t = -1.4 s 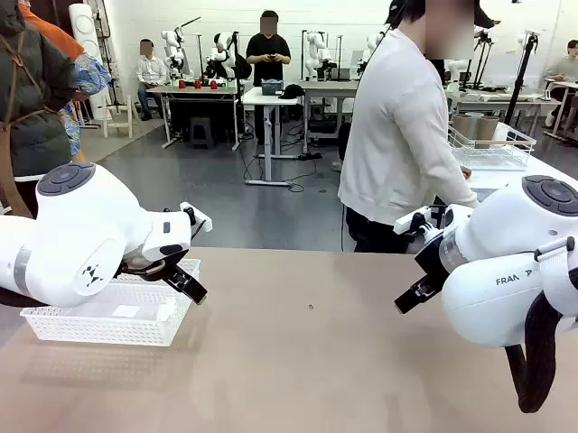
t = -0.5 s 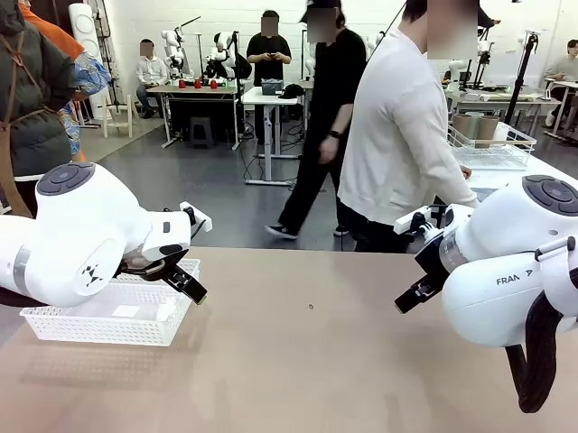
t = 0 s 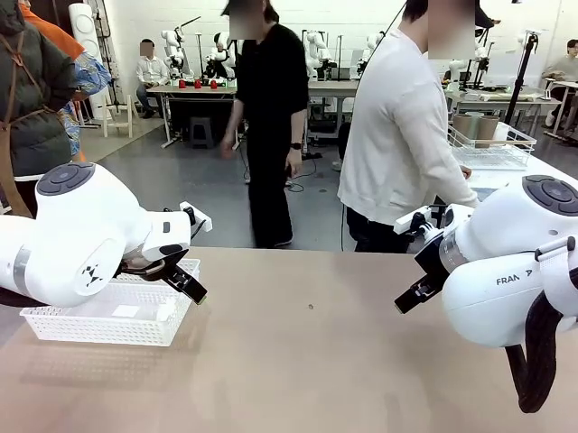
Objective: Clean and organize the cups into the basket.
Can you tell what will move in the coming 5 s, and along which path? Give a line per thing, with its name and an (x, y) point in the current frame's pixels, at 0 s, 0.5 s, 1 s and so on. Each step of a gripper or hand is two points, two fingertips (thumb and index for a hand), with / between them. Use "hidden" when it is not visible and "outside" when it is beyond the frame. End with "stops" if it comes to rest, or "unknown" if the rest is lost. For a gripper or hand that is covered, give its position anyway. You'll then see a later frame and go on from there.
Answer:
brown cup: (464, 131) (467, 122) (470, 113) (473, 105) hidden (481, 115) (486, 113) (496, 115) (499, 123) (497, 127) (493, 117)
blue towel: (483, 197) (482, 169) (480, 141) (479, 114) (477, 119) (483, 124) (485, 129) (485, 138) (490, 150) (486, 150) (486, 146)
hand on the left: (485, 204)/(491, 211) (490, 165)/(498, 170) (494, 127)/(505, 129) (499, 88)/(512, 88) outside (489, 125)/(497, 124) (489, 123)/(498, 122) (493, 126)/(502, 127) (497, 132)/(509, 137) (491, 133)/(505, 140) (488, 139)/(502, 144)
hand on the right: (466, 177)/(471, 172) (465, 152)/(472, 146) (465, 126)/(473, 121) (464, 101)/(474, 95) outside outside outside (477, 112)/(492, 105) (477, 123)/(491, 116) outside (480, 97)/(513, 109)
robot's left gripper: (200, 300)/(172, 279) (196, 291)/(168, 270) (160, 269)/(132, 237) (155, 266)/(126, 233) (166, 247)/(142, 238) (96, 164)/(103, 201) (26, 188)/(39, 232) outside outside outside outside
robot's right gripper: (430, 287)/(399, 307) (432, 272)/(400, 292) (486, 244)/(447, 271) (505, 244)/(464, 275) (481, 239)/(456, 242) (525, 234)/(542, 197) outside outside outside stops

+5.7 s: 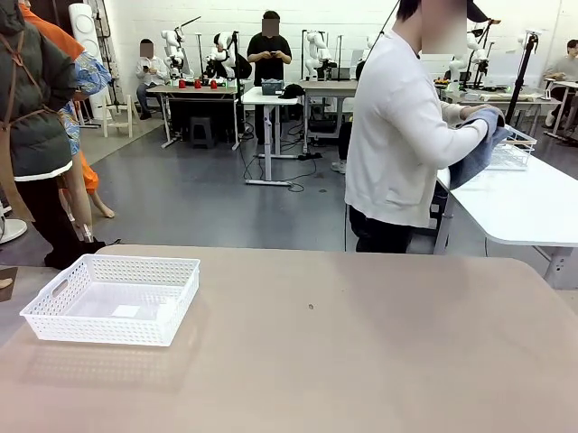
brown cup: (485, 122) (484, 129) (484, 135) (494, 124) (511, 118) (509, 130) (505, 140) (453, 261) (456, 303) stops
blue towel: (478, 145) (480, 152) (479, 161) (484, 148) (493, 133) (501, 158) (512, 197) stops
hand on the left: (488, 117)/(496, 120) (487, 127)/(495, 131) (487, 133)/(495, 137) (487, 129)/(495, 132) (491, 129)/(501, 131) (505, 135)/(511, 139) (516, 147)/(513, 154) (443, 248)/(443, 280) (440, 287)/(437, 313) (446, 259)/(424, 289) (515, 189)/(517, 196)
hand on the right: (480, 110)/(495, 108) (488, 120)/(501, 125) (488, 127)/(501, 133) (484, 122)/(495, 123) outside (501, 120)/(510, 117) (493, 136)/(497, 131) (488, 178)/(508, 174) (481, 181)/(502, 181) (480, 181)/(499, 184) outside

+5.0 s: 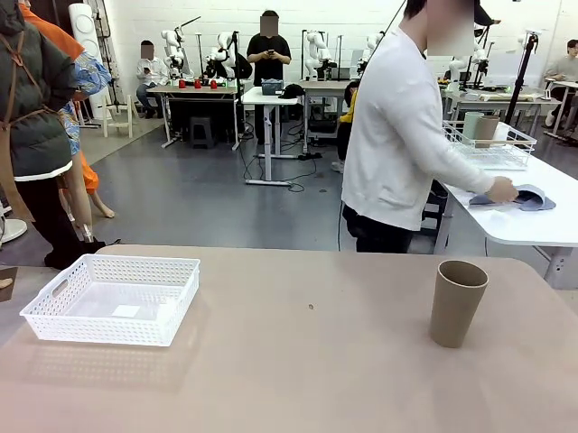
pale green cup: (472, 128) (472, 128) (472, 128) (471, 129) hidden hidden (492, 123) (499, 128) hidden (506, 134) (509, 139)
blue towel: (512, 197) (506, 183) (498, 165) (501, 170) (502, 168) (503, 160) (504, 148) (503, 149) (502, 155) (498, 151) (501, 156)
hand on the left: (515, 189)/(517, 196) (520, 175)/(525, 184) (506, 166)/(515, 173) (495, 160)/(506, 166) (494, 155)/(506, 161) (494, 150)/(506, 154) (493, 146)/(506, 146) (494, 147)/(505, 149) (497, 147)/(507, 152) (499, 146)/(508, 150) (498, 150)/(508, 155)
hand on the right: outside outside (488, 129)/(495, 123) (484, 138)/(493, 134) outside outside (487, 116)/(502, 105) (488, 132)/(499, 125) (489, 131)/(501, 124) outside (489, 133)/(503, 124)
robot's left gripper: outside outside (45, 288)/(2, 277) (66, 281)/(24, 270) (65, 286)/(22, 276) (75, 273)/(32, 274) (82, 271)/(40, 273) (85, 276)/(43, 277) (85, 276)/(43, 278) (84, 276)/(43, 278) (78, 277)/(36, 278)
robot's right gripper: outside outside outside outside outside (563, 269)/outside (526, 277)/(540, 303) (509, 293)/(521, 317) (506, 296)/(517, 321) (506, 296)/(517, 321) (494, 278)/(502, 308)

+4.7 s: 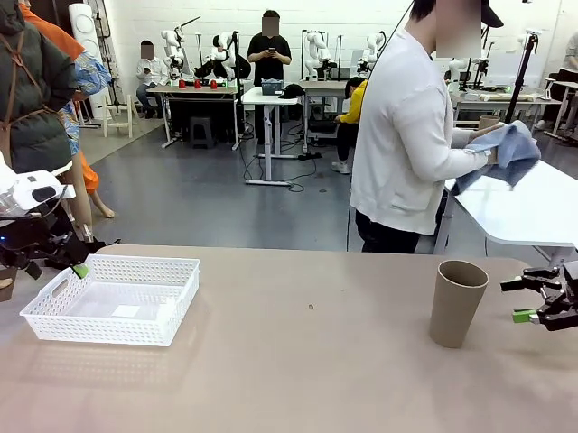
white perforated basket: (114, 301) (114, 301) (114, 301) (114, 301) (114, 301) (114, 301) (114, 301) (114, 301) (118, 301) (128, 299) (141, 296)
brown cup: (456, 303) (456, 303) (456, 303) (455, 302) (452, 301) (448, 301) (445, 301) (442, 301) (441, 302) (449, 291) (461, 272)
pale green cup: (509, 138) (508, 139) hidden hidden (480, 134) (477, 136) (479, 140) (482, 143) (486, 141) hidden hidden
blue towel: (501, 155) (500, 156) (498, 153) (505, 145) (496, 146) (485, 152) (481, 158) (481, 163) stops
hand on the left: (498, 148)/(508, 153) (498, 152)/(508, 156) (493, 148)/(503, 152) (502, 139)/(513, 140) (494, 134)/(503, 137) (484, 137)/(490, 143) (484, 143)/(492, 148) (487, 145)/(495, 149) stops
hand on the right: (490, 133)/(504, 124) (489, 133)/(503, 124) (485, 133)/(499, 125) (480, 133)/(492, 125) (475, 133)/(487, 124) (473, 132)/(487, 126) (473, 135)/(488, 130) stops
robot's left gripper: (82, 275)/(40, 277) (79, 279)/(38, 280) (83, 288)/(43, 289) (78, 291)/(37, 290) (78, 295)/(37, 295) (80, 295)/(38, 295) (82, 302)/(41, 301) (84, 306)/(44, 305) (80, 307)/(48, 306) (70, 308)/(58, 308) (65, 308)/(63, 308)
robot's right gripper: (503, 290)/(513, 317) (486, 279)/(494, 309) (472, 292)/(481, 322) (467, 292)/(477, 321) (450, 290)/(462, 319) (442, 292)/(454, 320) (428, 297)/(443, 326) (423, 300)/(438, 329) (421, 304)/(434, 328) (423, 309)/(430, 323) (427, 313)/(428, 316)

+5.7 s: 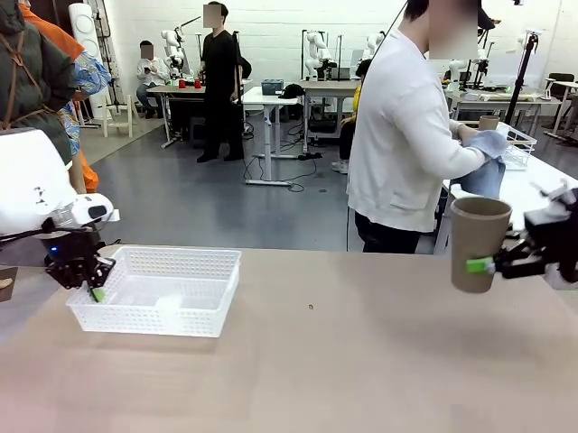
white perforated basket: (159, 292) (196, 291) (233, 290) (256, 289) (258, 291) stops
brown cup: (478, 244) (499, 216) (520, 188) (526, 170) (508, 169) (490, 167) (385, 177) (328, 199) (308, 211) (308, 208) (292, 229)
blue towel: (480, 163) (479, 163) (478, 163) (476, 163) (471, 164) (466, 164) (479, 154) (499, 134) (499, 132) (498, 132) (494, 149)
hand on the left: (489, 148)/(497, 152) (489, 148)/(497, 152) (489, 148)/(497, 152) (489, 148)/(497, 152) outside outside outside outside (488, 124)/(499, 124) (499, 116)/(508, 114) (498, 130)/(506, 133)
robot's left gripper: (95, 300)/(92, 300) (140, 295)/(137, 295) (177, 292)/(175, 292) (198, 296)/(195, 295) stops
robot's right gripper: (453, 250)/(463, 270) (489, 199)/(497, 217) (505, 178)/(512, 193) (505, 180)/(512, 195) (505, 180)/(512, 195) (491, 179)/(498, 194) (381, 187)/(384, 202) (329, 210)/(331, 225) (308, 220)/(309, 237) (308, 217)/(309, 234) (293, 236)/(297, 255)

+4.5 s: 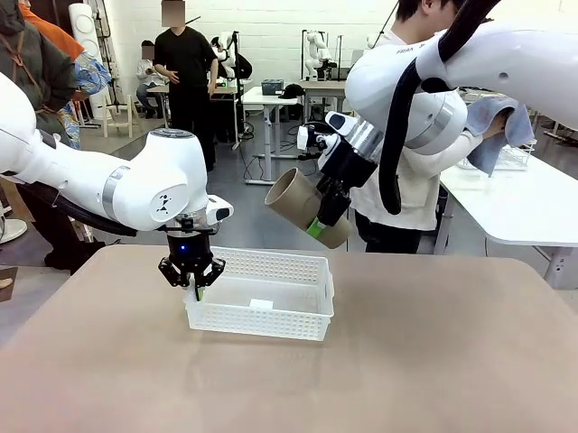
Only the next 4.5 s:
brown cup: (308, 208) (292, 229) (282, 253) (279, 274) (281, 289) (283, 303) stops
pale green cup: hidden hidden hidden hidden hidden hidden hidden hidden (502, 136) (490, 143)
blue towel: (498, 132) (494, 149) (485, 150) hidden hidden hidden hidden (491, 162) (490, 159) (517, 182)
hand on the left: (499, 116)/(508, 114) (498, 130)/(506, 133) outside outside outside outside outside outside (499, 149)/(506, 154) (518, 176)/(525, 185)
hand on the right: outside outside outside outside outside outside outside outside (486, 133)/(499, 122) (485, 134)/(492, 133)
robot's right gripper: (308, 217)/(309, 234) (293, 236)/(297, 255) (284, 259)/(286, 277) (283, 280)/(285, 297) (283, 296)/(285, 312) (280, 293)/(283, 310) (278, 263)/(281, 281) (344, 202)/(347, 223) (444, 225)/(457, 256) (508, 237)/(521, 267)

